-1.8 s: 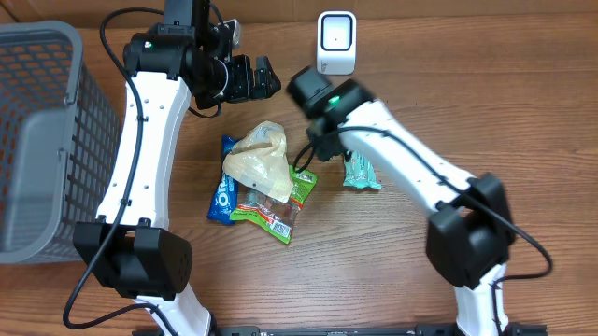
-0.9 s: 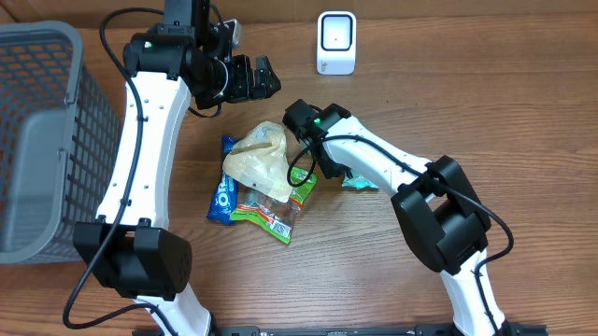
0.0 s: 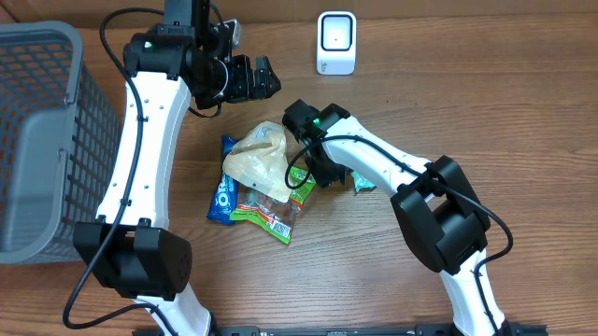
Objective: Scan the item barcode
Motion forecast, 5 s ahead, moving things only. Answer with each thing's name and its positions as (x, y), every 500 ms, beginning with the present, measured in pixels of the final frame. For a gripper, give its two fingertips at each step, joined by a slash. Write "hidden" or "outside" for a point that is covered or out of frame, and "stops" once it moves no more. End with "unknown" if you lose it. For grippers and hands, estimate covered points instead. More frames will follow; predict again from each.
teal wipes packet: (363, 165) (366, 165) (370, 165) (375, 164) (375, 164) (368, 167) (371, 160) (390, 148) (444, 130) (447, 133) (441, 137)
robot's right gripper: (331, 177)/(349, 167) (344, 161)/(358, 151) (350, 159)/(364, 151) (375, 132)/(392, 133) (382, 143)/(400, 147) (377, 156)/(393, 159) (378, 159)/(378, 159) (405, 131)/(405, 131) (390, 133)/(391, 132) (464, 115)/(502, 127) (451, 117)/(474, 121)

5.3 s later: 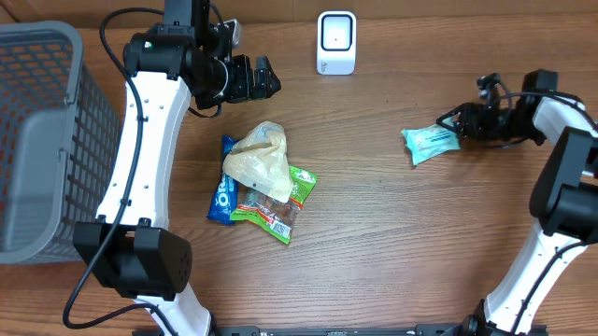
teal wipes packet: (432, 143) (418, 147) (451, 152) (478, 156) (481, 155) (482, 157) (459, 170) (428, 185) stops
robot's right gripper: (437, 123)/(450, 127) (431, 141)/(439, 145) (438, 147)/(438, 147) (431, 141)/(431, 141) (415, 144)/(423, 146) (492, 130)/(517, 140) (457, 163)/(471, 169) (385, 154)/(394, 158) (460, 173)/(471, 178) (447, 202)/(456, 206) (436, 150)/(447, 155)

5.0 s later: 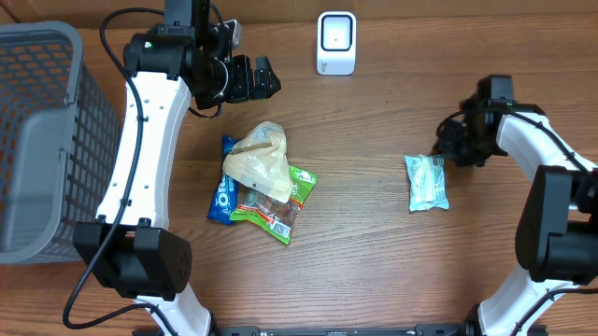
teal wipes packet: (426, 182) (419, 186) (416, 188) (415, 188) (404, 188) (390, 188) (389, 179) (389, 171) (382, 166) (367, 126) (352, 62)
robot's right gripper: (436, 150)/(447, 155) (391, 151)/(401, 154) (448, 155)/(472, 165) (425, 184)/(451, 194) (411, 193)/(413, 194) (412, 181)/(412, 181) (426, 164)/(427, 164) (417, 161)/(440, 174) (392, 164)/(393, 164) (373, 127)/(373, 127) (372, 52)/(373, 52)

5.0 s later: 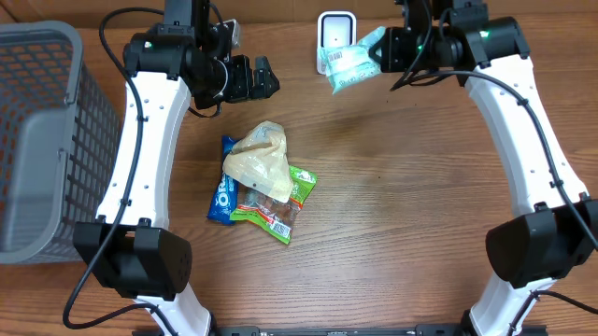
teal wipes packet: (352, 62) (342, 50) hidden (363, 2) (353, 6) (342, 12) (341, 15) (342, 17) (344, 20) (344, 27) (341, 28)
robot's right gripper: (372, 52)/(373, 52) (369, 46)/(369, 46) outside outside (355, 15)/(355, 15) (346, 4)/(346, 4) (347, 11)/(348, 11) outside (345, 19)/(345, 19) (336, 36)/(336, 36) (333, 32)/(333, 32)

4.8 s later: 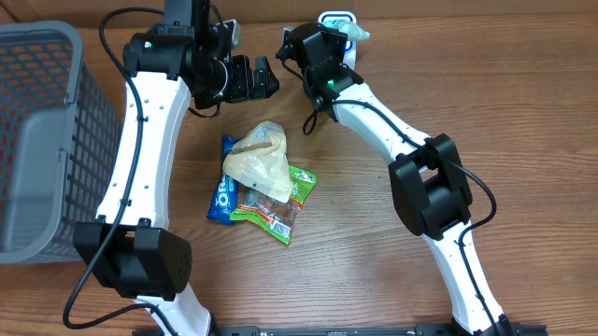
teal wipes packet: (344, 31) (340, 27) hidden (472, 140) (478, 158) (488, 155) stops
beige snack pouch: (260, 161) (260, 161) (260, 161) (260, 161) (260, 161) (260, 161) (260, 161) (259, 162) (272, 161) (325, 168) (335, 169)
robot's right gripper: (335, 38)/(335, 37) (336, 23)/(336, 23) (452, 78)/(452, 78) (486, 140)/(487, 140) (495, 156)/(498, 157) (480, 115)/(495, 125) (308, 97)/(330, 102) (261, 146)/(282, 151) (286, 143)/(287, 143) (344, 150)/(355, 161) (339, 123)/(357, 125)

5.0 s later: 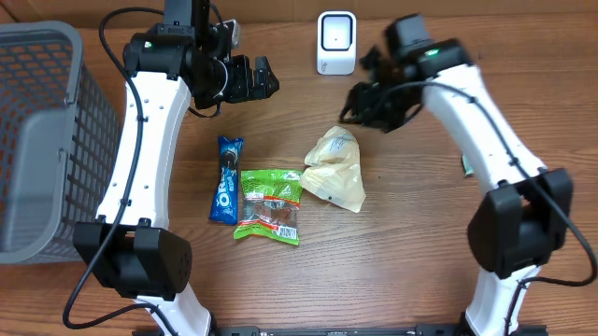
beige snack pouch: (335, 169) (339, 179) (369, 170) (372, 170) (376, 169) (380, 169) (387, 168) (366, 149) (363, 177) stops
robot's right gripper: (339, 123)/(357, 125) (333, 188)/(351, 189) (363, 176)/(384, 175) (351, 139)/(373, 135) (344, 152)/(377, 132) (359, 155)/(389, 130) (373, 144)/(377, 142) (355, 125)/(357, 125) (348, 150)/(349, 149) (352, 149)/(354, 147) (357, 134)/(379, 126)

